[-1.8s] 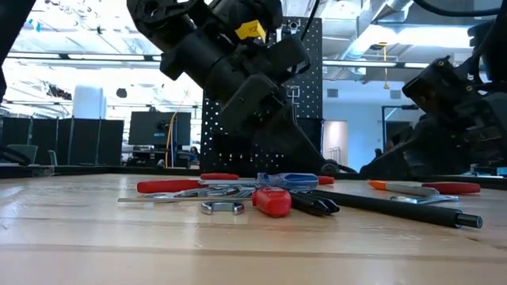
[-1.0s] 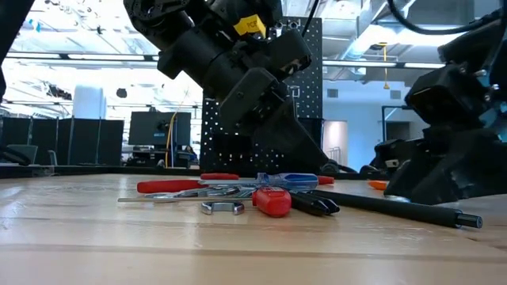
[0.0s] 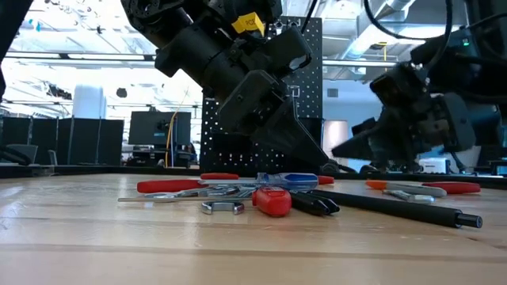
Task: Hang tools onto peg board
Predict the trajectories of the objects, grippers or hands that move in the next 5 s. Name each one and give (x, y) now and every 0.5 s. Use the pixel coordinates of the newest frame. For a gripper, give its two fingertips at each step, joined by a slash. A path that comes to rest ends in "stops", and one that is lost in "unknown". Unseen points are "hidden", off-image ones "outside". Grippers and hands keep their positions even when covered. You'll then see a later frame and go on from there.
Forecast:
small silver wrench: (408, 196) (410, 196) (430, 196) (428, 198) (405, 173) (391, 189) (388, 196) (377, 195) (359, 192) (341, 188) (349, 191)
left gripper: (325, 165)/(329, 161) (325, 165)/(329, 161) (326, 165)/(330, 160) (325, 165)/(329, 161) (315, 174)/(320, 169) (314, 173)/(318, 168) (314, 171)/(318, 167) (314, 171)/(319, 166) (314, 171)/(319, 166) (314, 171)/(319, 166) (311, 180)/(319, 175)
right gripper: (332, 151)/(335, 156) (404, 193)/(440, 198) (406, 196)/(459, 207) (409, 204)/(440, 209) (376, 149)/(389, 158) (363, 123)/(369, 130) (381, 135)/(422, 143) (385, 155)/(434, 163) (373, 176)/(406, 182) (362, 197)/(379, 200) (394, 169)/(407, 173)

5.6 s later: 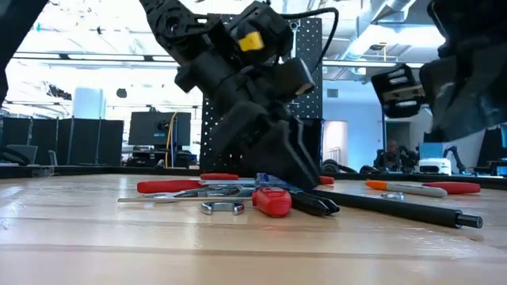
small silver wrench: (360, 195) (359, 195) (358, 195) (358, 195) (358, 195) (358, 195) (361, 194) (358, 185) (353, 176) (346, 167) (351, 170)
grey marker with orange cap: (406, 188) (406, 188) (406, 188) (406, 188) (407, 188) hidden (397, 188) (395, 189) stops
left gripper: (306, 191)/(318, 186) (307, 192)/(316, 188) (308, 192)/(314, 189) (313, 190)/(318, 187) (317, 188)/(322, 184) (343, 161)/(349, 154) (334, 176)/(339, 170) (333, 174)/(338, 169) (327, 178)/(333, 173) (317, 185)/(323, 181) (316, 187)/(322, 182)
right gripper: (433, 135)/(442, 140) (408, 142)/(416, 147) (383, 149)/(390, 154) (377, 171)/(385, 176) (372, 192)/(379, 198) (381, 191)/(390, 199) (397, 188)/(409, 199) (392, 179)/(403, 194) (386, 168)/(397, 183) (379, 154)/(389, 169) (379, 152)/(387, 166)

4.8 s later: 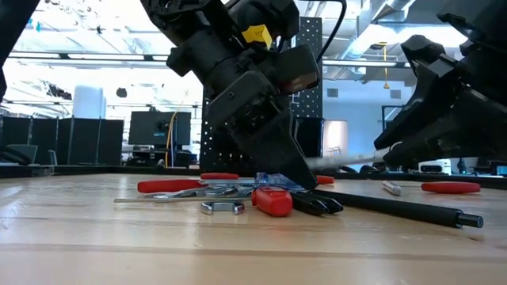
small silver wrench: (342, 161) (365, 183) (376, 197) (372, 197) (364, 188) (356, 161) (359, 154) (334, 148) (249, 77) (196, 16) (200, 20)
long black rod: (394, 208) (408, 210) (417, 211) (417, 211) (420, 212) (425, 214) stops
left gripper: (311, 190)/(318, 185) (324, 182)/(330, 177) (331, 177)/(337, 172) (337, 169)/(343, 163) (350, 153)/(359, 144) (343, 164)/(351, 147) (336, 173)/(338, 158) (323, 168)/(325, 158) (260, 77)/(265, 71) (204, 12)/(208, 7) (204, 25)/(207, 21)
right gripper: (375, 146)/(385, 161) (383, 162)/(391, 174) (388, 180)/(399, 189) (386, 192)/(402, 199) (389, 183)/(396, 188) (383, 153)/(390, 159) (374, 147)/(382, 153) (381, 111)/(388, 115) (398, 64)/(403, 69) (393, 66)/(396, 72) (384, 74)/(387, 79)

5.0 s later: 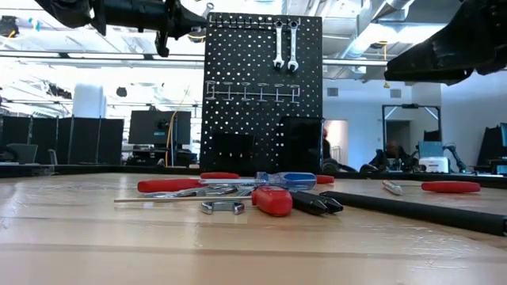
small silver wrench: (200, 20) (203, 19) (202, 26) (201, 34) (210, 41) (208, 41) (207, 39) (208, 40) stops
left gripper: (204, 25)/(207, 21) (206, 24)/(209, 19) (203, 32)/(207, 26) (199, 40)/(206, 34) (200, 59)/(204, 44) (187, 74)/(194, 66) (171, 123)/(177, 117) (180, 131)/(185, 126) (189, 139)/(192, 134) (197, 147)/(200, 142) (191, 137)/(195, 132)
right gripper: (384, 74)/(387, 79) (385, 74)/(387, 79) (385, 74)/(387, 79) (385, 74)/(387, 79) (385, 74)/(387, 79) (362, 78)/(365, 83) (311, 81)/(314, 85) (312, 93)/(315, 98) (314, 106)/(317, 110) (316, 118)/(318, 123) (315, 103)/(317, 108)

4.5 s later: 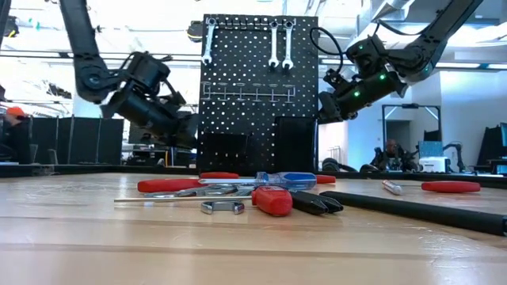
blue-handled screwdriver: (265, 181) (265, 181) (265, 181) (265, 181) (274, 181) (284, 180) (300, 180) (316, 179) (329, 179) stops
red-handled screwdriver: (190, 186) (190, 186) (190, 186) (190, 186) (175, 186) (159, 185) (142, 184) (125, 184) (110, 183) (107, 184) (103, 184)
left gripper: (197, 147)/(200, 142) (191, 137)/(195, 132) (186, 127)/(190, 122) (180, 116)/(185, 112) (195, 143)/(200, 139) (206, 166)/(211, 161) (198, 170)/(203, 166) (190, 175)/(195, 170) (187, 179)/(192, 175) (200, 182)/(206, 178) (214, 186)/(220, 182)
right gripper: (316, 118)/(318, 123) (315, 103)/(317, 108) (313, 88)/(316, 93) (312, 73)/(315, 78) (296, 124)/(301, 129) (285, 164)/(291, 168) (290, 158)/(296, 163) (295, 153)/(300, 158) (299, 149)/(304, 154) stops

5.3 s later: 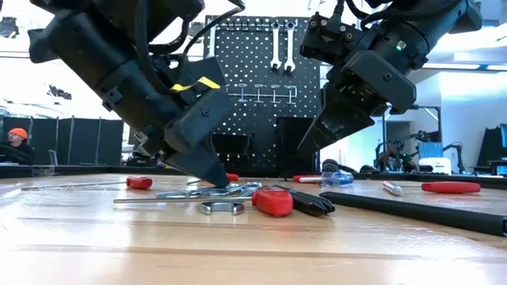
large silver wrench: (201, 192) (159, 187) (156, 187) (157, 184) (161, 177) (164, 169) (165, 166) (169, 164) (178, 158) (187, 150) (196, 142)
red-handled screwdriver: (101, 184) (101, 184) (101, 184) (105, 183) (112, 182) (120, 180) stops
left gripper: (222, 188)/(229, 184) (192, 176)/(198, 172) (191, 175)/(197, 171) (190, 185)/(196, 181) (192, 174)/(198, 169) (194, 162)/(200, 157) (196, 156)/(202, 151) (198, 154)/(203, 149) (196, 156)/(202, 150) (192, 161)/(199, 154) (188, 165)/(196, 158)
right gripper: (298, 149)/(303, 154) (297, 149)/(303, 154) (296, 148)/(301, 153) (287, 145)/(293, 150) (270, 141)/(275, 147) (252, 138)/(258, 144) (219, 156)/(224, 164) (196, 162)/(204, 171) (196, 155)/(206, 163) (206, 146)/(213, 153) (216, 137)/(221, 144)

